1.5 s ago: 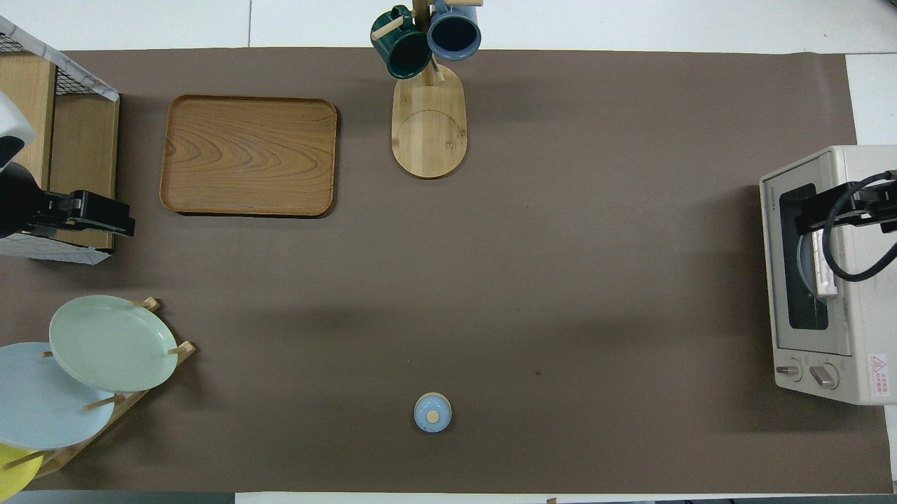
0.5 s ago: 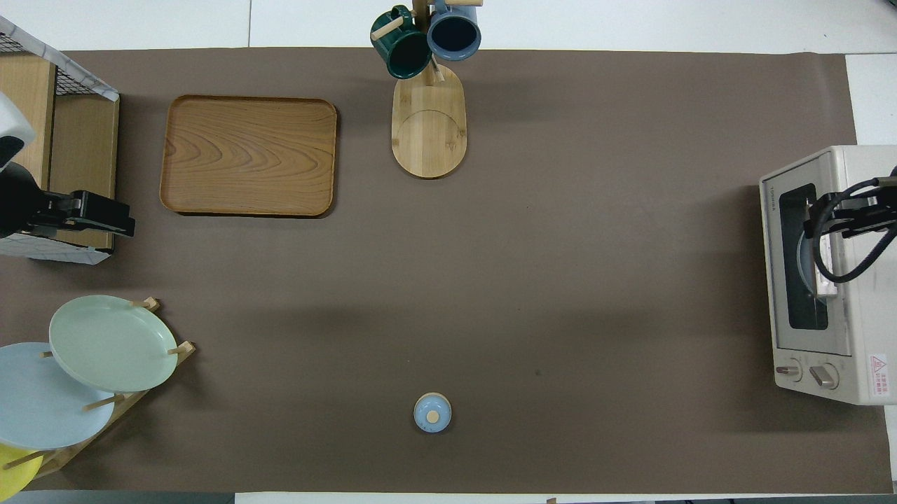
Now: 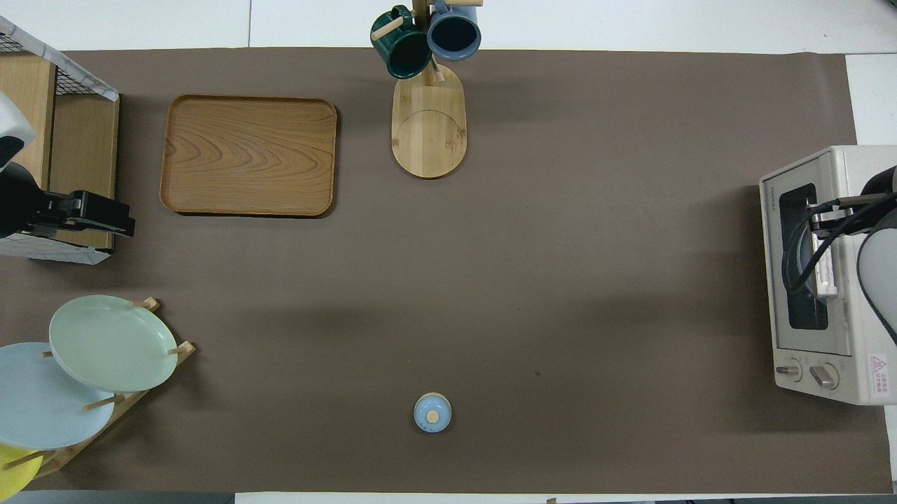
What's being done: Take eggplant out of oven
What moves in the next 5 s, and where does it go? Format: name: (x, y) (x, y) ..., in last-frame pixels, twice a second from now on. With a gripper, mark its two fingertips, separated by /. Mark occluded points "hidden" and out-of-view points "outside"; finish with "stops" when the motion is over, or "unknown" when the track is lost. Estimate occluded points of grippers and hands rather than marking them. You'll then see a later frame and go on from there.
toaster oven door: (806, 255) (806, 255) (806, 255) (785, 256) (756, 259) (733, 262) (725, 263) stops
robot's right gripper: (824, 231)/(824, 231) (822, 251)/(821, 251) (819, 258)/(818, 258) (783, 258)/(783, 258) (725, 257)/(724, 257) (684, 245)/(683, 245) (663, 242)/(662, 242) (655, 235)/(653, 235) (724, 244)/(698, 245) (728, 247)/(704, 250) (751, 251)/(727, 255)

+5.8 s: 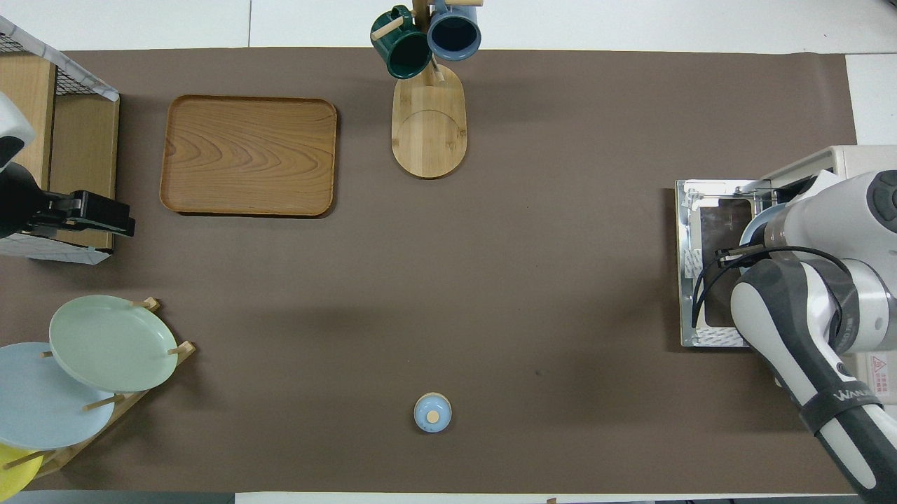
light blue plate: (792, 253) (768, 244) (717, 238) (605, 246) (474, 256) (433, 263) stops
dark purple eggplant: hidden hidden hidden hidden (489, 259) (452, 267) (444, 262) hidden (434, 266) stops
robot's left gripper: (124, 226)/(50, 227) (124, 226)/(50, 227) (124, 226)/(50, 227) (124, 226)/(50, 227) (124, 226)/(50, 227) (124, 226)/(50, 227) (124, 226)/(50, 227) (124, 226)/(50, 227) (124, 226)/(50, 227) (161, 231)/(87, 227) (292, 236)/(227, 233)
robot's right gripper: (742, 261)/(728, 263) (736, 264)/(734, 264) (667, 259)/(665, 260) (552, 267)/(550, 268) (422, 270)/(420, 270) (386, 274)/(384, 274) (399, 264)/(376, 267) (501, 223)/(501, 223) (621, 243)/(621, 243) (651, 261)/(650, 261) (664, 261)/(664, 261)

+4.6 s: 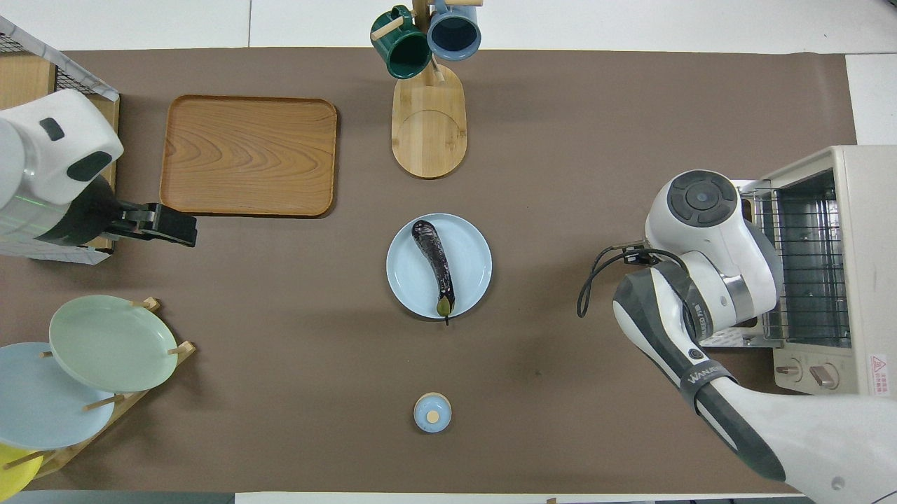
toaster oven door: (725, 263) (725, 263) (727, 263) (739, 261) (766, 257) (794, 255) (806, 255) stops
dark purple eggplant: (436, 266) (436, 266) (436, 266) (436, 266) (436, 266) (434, 264) (389, 233) (299, 191) (241, 177) (240, 162) (239, 156)
robot's left gripper: (185, 235)/(113, 230) (329, 236)/(266, 234) (416, 250)/(362, 244) (448, 257)/(398, 255) (459, 261)/(415, 262) (448, 262)/(427, 263) (411, 233)/(396, 235) (309, 186)/(294, 189) (252, 173)/(238, 177) (249, 155)/(236, 158) (248, 155)/(235, 156)
robot's right gripper: (657, 261)/(656, 261) (667, 260)/(667, 260) (673, 257)/(672, 258) (693, 253)/(693, 254) (753, 246)/(753, 247) (813, 251)/(812, 251) (825, 238)/(824, 239) (831, 237)/(795, 244) (872, 228)/(796, 243) (867, 229)/(791, 240) (873, 225)/(795, 235)

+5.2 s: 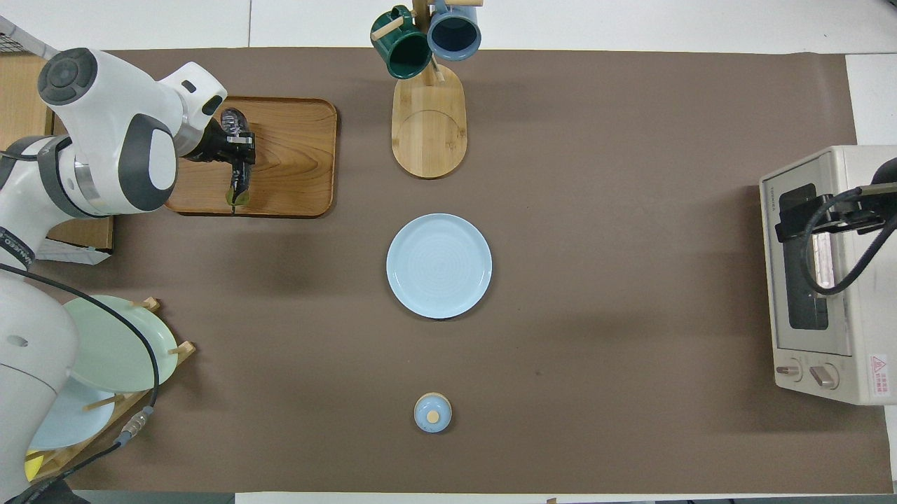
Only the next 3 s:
robot's left gripper: (248, 155)/(235, 156) (258, 153)/(212, 157) (207, 146)/(152, 151) (152, 167)/(86, 172) (133, 219)/(62, 223) (132, 237)/(61, 241) (117, 235)/(39, 236)

